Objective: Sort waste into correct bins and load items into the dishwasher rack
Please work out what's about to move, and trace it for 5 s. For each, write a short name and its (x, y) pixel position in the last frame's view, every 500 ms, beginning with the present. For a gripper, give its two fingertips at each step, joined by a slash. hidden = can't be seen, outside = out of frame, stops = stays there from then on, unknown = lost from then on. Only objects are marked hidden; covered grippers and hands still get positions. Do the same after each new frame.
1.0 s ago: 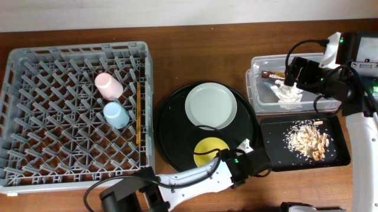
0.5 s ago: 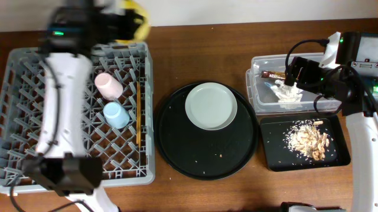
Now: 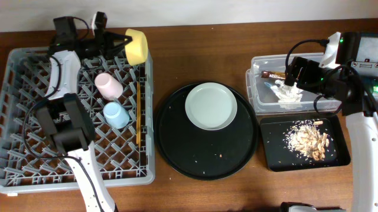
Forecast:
yellow bowl: (136, 47) (128, 55) (123, 56) stops
pale grey plate: (211, 106) (211, 106) (211, 106) (211, 106) (212, 105) (180, 78) (148, 68) (132, 81) (142, 76) stops
robot's left gripper: (132, 38)/(132, 38) (106, 53)/(106, 40) (173, 69)/(186, 70) (224, 103)/(235, 110) (234, 118)/(239, 121) (228, 90)/(228, 90) (131, 61)/(131, 61) (120, 74)/(121, 62) (73, 47)/(79, 35) (50, 62)/(67, 42) (51, 63)/(67, 44)
robot's right gripper: (287, 70)/(318, 80) (286, 71)/(318, 81) (286, 70)/(318, 80) (287, 70)/(318, 80) (287, 71)/(318, 81) (287, 70)/(318, 81) (287, 70)/(318, 80) (287, 71)/(318, 81) (287, 70)/(318, 80) (289, 70)/(321, 80) (310, 123)/(358, 120)

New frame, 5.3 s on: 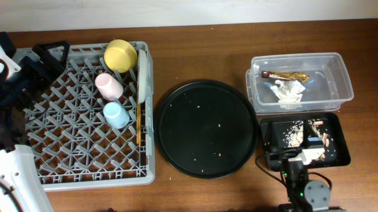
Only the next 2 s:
robot's left gripper: (51, 63)/(67, 43) (51, 63)/(67, 43) (88, 58)/(108, 44) (104, 148)/(130, 141) (100, 136)/(125, 130)
robot's right gripper: (271, 122)/(303, 121) (266, 128)/(295, 128) stops

